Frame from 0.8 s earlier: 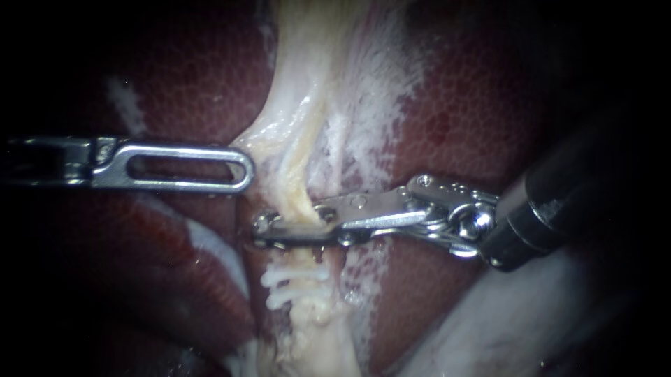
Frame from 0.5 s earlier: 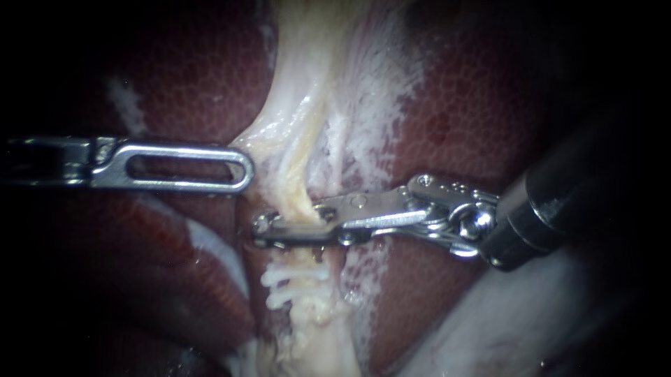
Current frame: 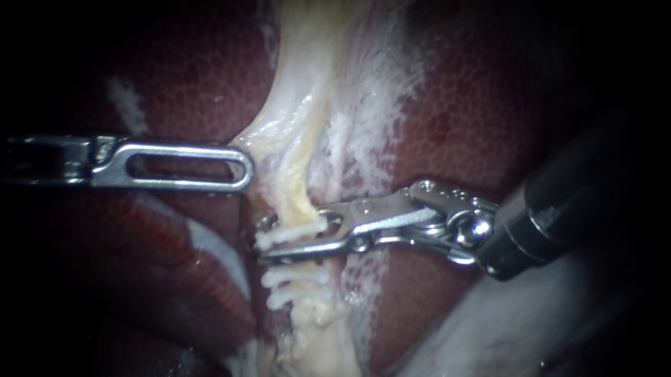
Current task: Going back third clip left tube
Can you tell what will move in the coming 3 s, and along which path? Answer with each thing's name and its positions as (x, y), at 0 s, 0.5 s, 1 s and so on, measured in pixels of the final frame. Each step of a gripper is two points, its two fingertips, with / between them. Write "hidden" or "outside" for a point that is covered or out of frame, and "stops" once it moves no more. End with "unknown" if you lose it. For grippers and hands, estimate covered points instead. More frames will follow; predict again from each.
white surgical clip: (290, 232) (285, 230) (286, 230) (288, 230) (294, 230) (300, 230) (305, 229)
left gripper: (253, 171)/(247, 164) (254, 171)/(248, 163) (253, 169)/(247, 162) (254, 168)/(248, 162) (263, 170)/(258, 164) (273, 171)/(267, 166) (281, 173)/(275, 168)
right gripper: (259, 223)/(259, 257) (277, 207)/(274, 266) (339, 199)/(341, 260) (390, 191)/(396, 255) (397, 185)/(402, 255) (403, 179)/(409, 255) (408, 175)/(414, 256)

